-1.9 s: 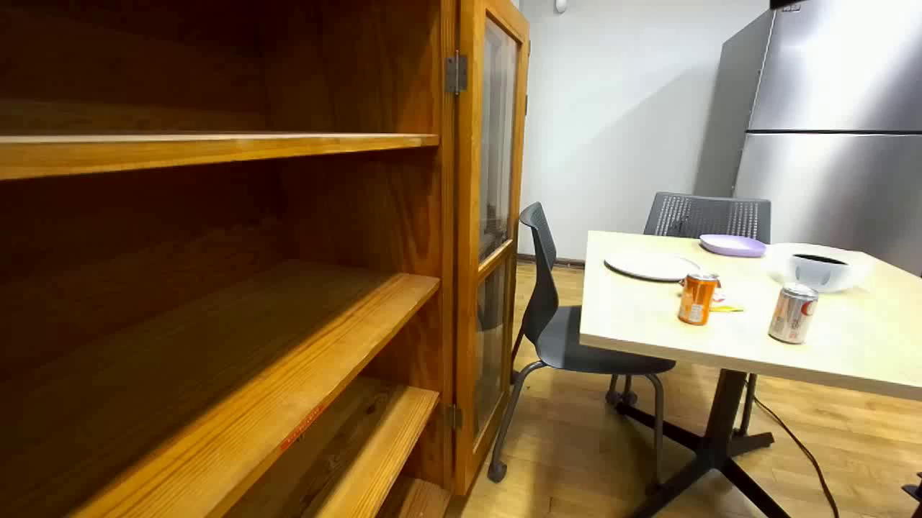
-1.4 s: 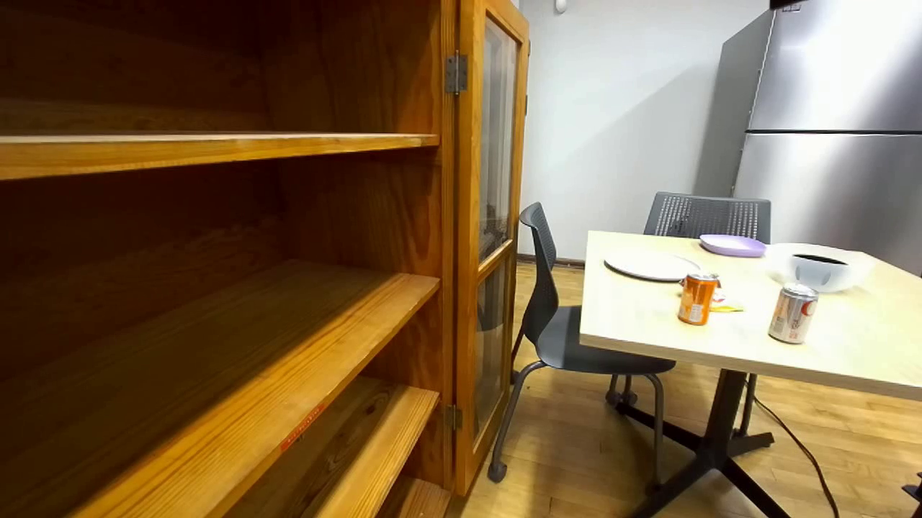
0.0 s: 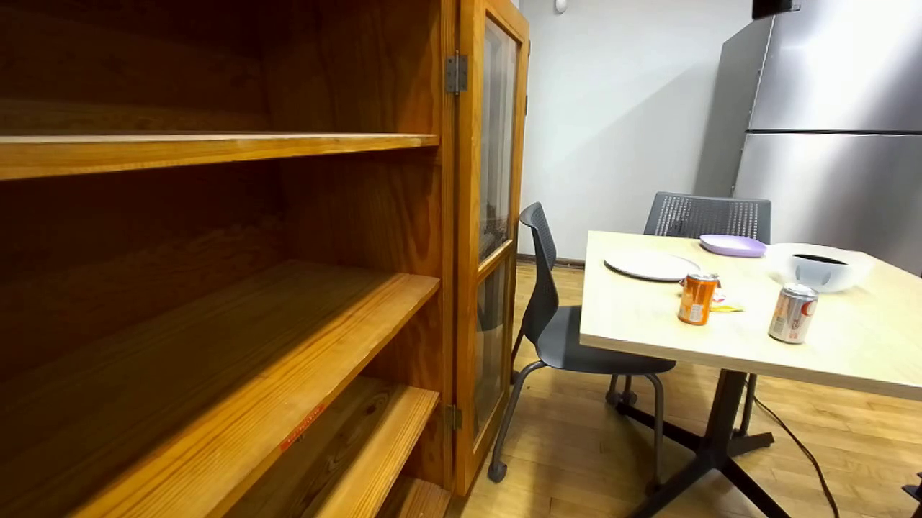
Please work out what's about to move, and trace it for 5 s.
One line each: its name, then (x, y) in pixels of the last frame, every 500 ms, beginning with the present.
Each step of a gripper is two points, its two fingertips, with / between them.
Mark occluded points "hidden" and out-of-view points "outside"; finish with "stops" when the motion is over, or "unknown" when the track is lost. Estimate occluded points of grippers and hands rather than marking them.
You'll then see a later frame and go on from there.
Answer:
gripper: outside/(774, 16) (833, 37)/(726, 60) (821, 73)/(713, 96) (811, 107)/(707, 127) (802, 143)/(708, 158) (800, 166)/(711, 183) (792, 196)/(709, 212) (773, 220)/(697, 230) stops

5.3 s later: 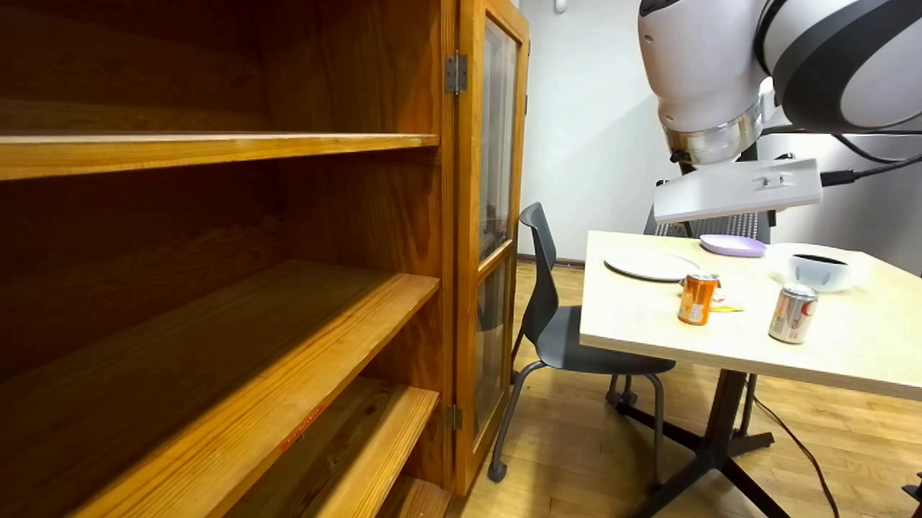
gripper: (768, 221)/(693, 231) (768, 221)/(693, 231) (768, 221)/(693, 231) (768, 221)/(693, 231) (768, 221)/(694, 232) (769, 218)/(697, 228) (765, 228)/(699, 235) (746, 247)/(686, 251) (742, 269)/(684, 270) (748, 283)/(691, 282) (749, 290)/(695, 289)

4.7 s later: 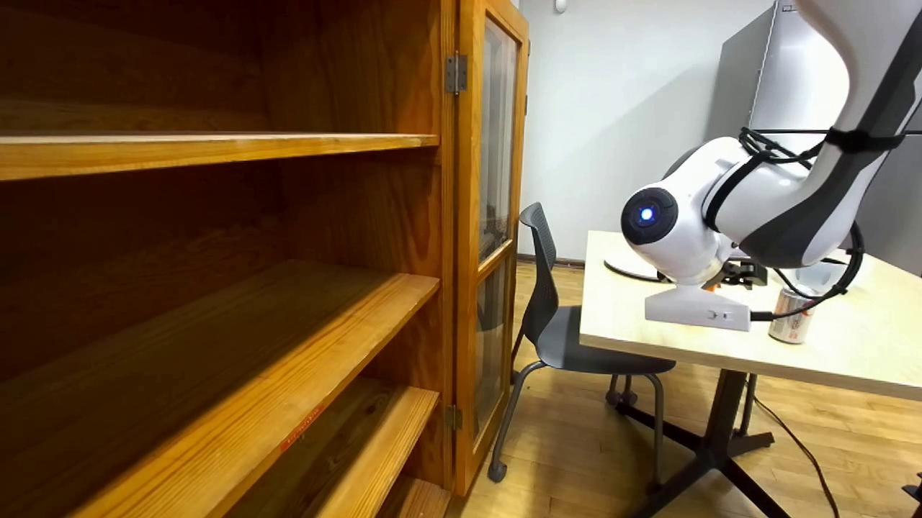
orange soda can: (697, 298) (697, 298) (697, 298) (697, 298) (697, 298) (697, 298) (693, 296) (685, 294) (658, 289) (626, 285) (594, 283)
gripper: (748, 284)/(692, 283) (750, 293)/(696, 291) (738, 293)/(688, 291) (726, 290)/(679, 287) (727, 292)/(681, 289) (723, 292)/(678, 287) (712, 290)/(683, 287) (702, 290)/(674, 287) (674, 281)/(645, 280) (642, 272)/(613, 273) (609, 270)/(579, 272)

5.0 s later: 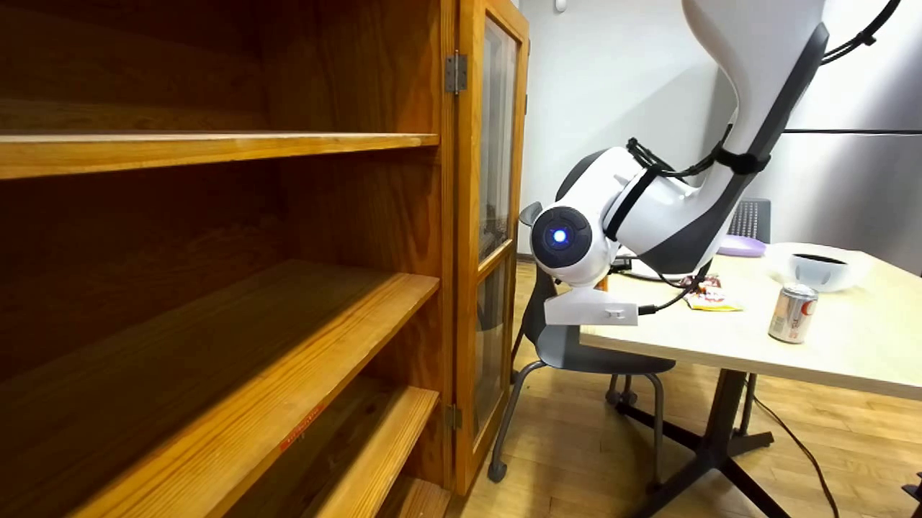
orange soda can: (594, 283) (569, 285) hidden hidden hidden hidden hidden hidden hidden hidden hidden
gripper: (609, 270)/(579, 272) (574, 267)/(543, 271) (540, 263)/(508, 269) (500, 261)/(467, 268) (457, 258)/(421, 266) (423, 250)/(386, 259) (393, 249)/(355, 258) (373, 262)/(335, 270) (364, 274)/(327, 283) (359, 282)/(322, 292) (358, 284)/(318, 295)

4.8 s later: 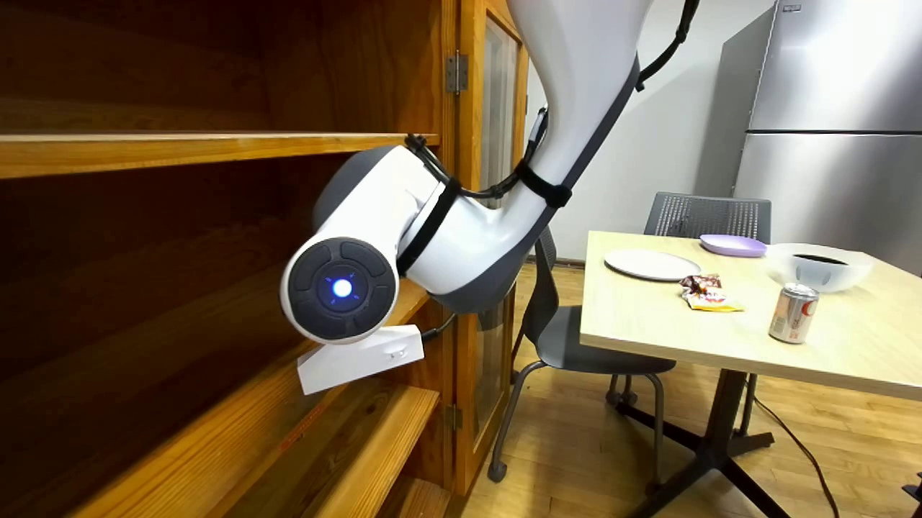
gripper: (356, 285)/(320, 295) (364, 277)/(308, 291) (369, 274)/(313, 288) (377, 261)/(321, 275) (390, 252)/(333, 265) (413, 242)/(357, 253) (445, 236)/(389, 245) (488, 233)/(432, 241) (543, 229)/(488, 235) (604, 222)/(551, 226) (664, 219)/(610, 222)

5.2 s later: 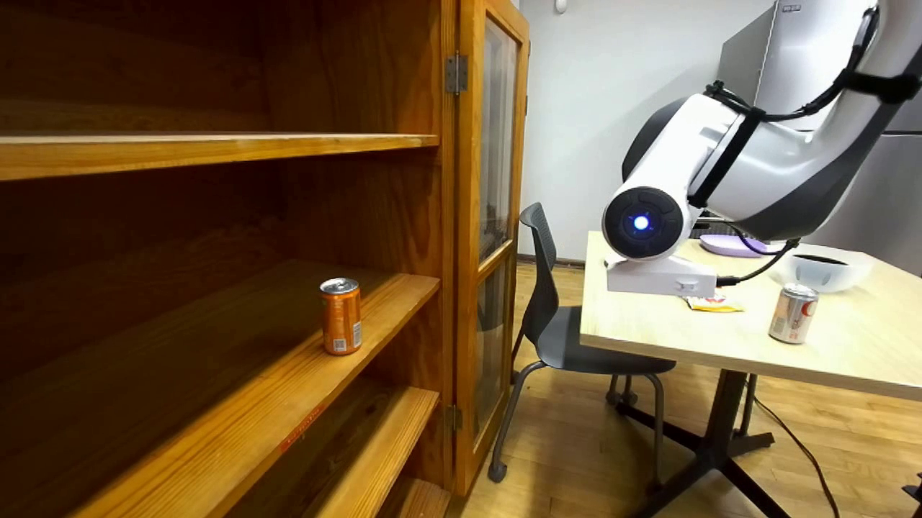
gripper: (686, 219)/(631, 222) (734, 222)/(676, 223) (772, 238)/(712, 238) (798, 252)/(738, 251) (811, 269)/(751, 267) (811, 280)/(753, 277) (808, 289)/(752, 285) (814, 299)/(759, 294) (817, 305)/(762, 299) (830, 305)/(774, 299) (841, 304)/(785, 297)

